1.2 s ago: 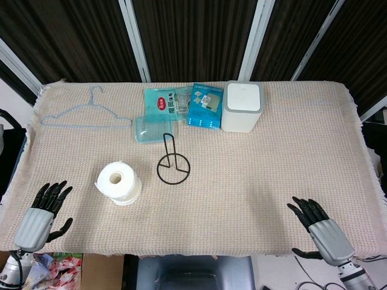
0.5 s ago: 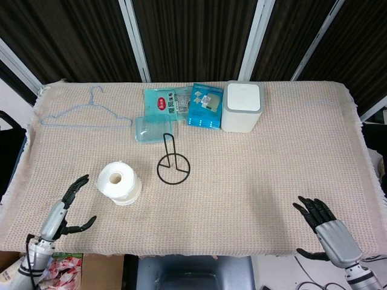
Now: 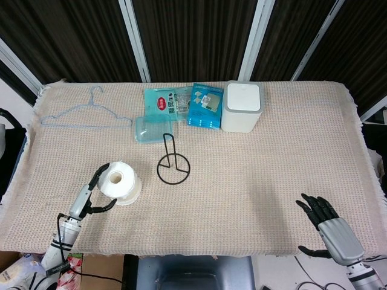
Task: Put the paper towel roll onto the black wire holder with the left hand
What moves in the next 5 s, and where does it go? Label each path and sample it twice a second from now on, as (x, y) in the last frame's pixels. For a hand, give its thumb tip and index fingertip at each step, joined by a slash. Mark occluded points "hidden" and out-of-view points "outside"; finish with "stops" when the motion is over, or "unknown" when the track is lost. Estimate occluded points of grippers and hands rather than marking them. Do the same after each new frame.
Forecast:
white paper towel roll: (119, 183) (121, 183) (121, 182) (117, 177) (109, 150) (132, 118) (152, 120) (160, 126) (164, 133) (168, 149) (171, 166)
left robot hand: (116, 199)/(109, 164) (121, 196)/(114, 161) (119, 193)/(115, 163) (113, 188)/(111, 162) (102, 167)/(97, 136) (123, 132)/(120, 98) (148, 131)/(145, 99) (157, 136)/(155, 104) (162, 142)/(161, 109) (164, 148)/(162, 110) (164, 152)/(160, 111)
right robot hand: (299, 247)/(296, 201) (299, 246)/(297, 200) (299, 247)/(297, 201) (299, 248)/(297, 202) (299, 248)/(297, 202) (302, 245)/(301, 199) (304, 243)/(304, 197) (304, 243)/(304, 197) stops

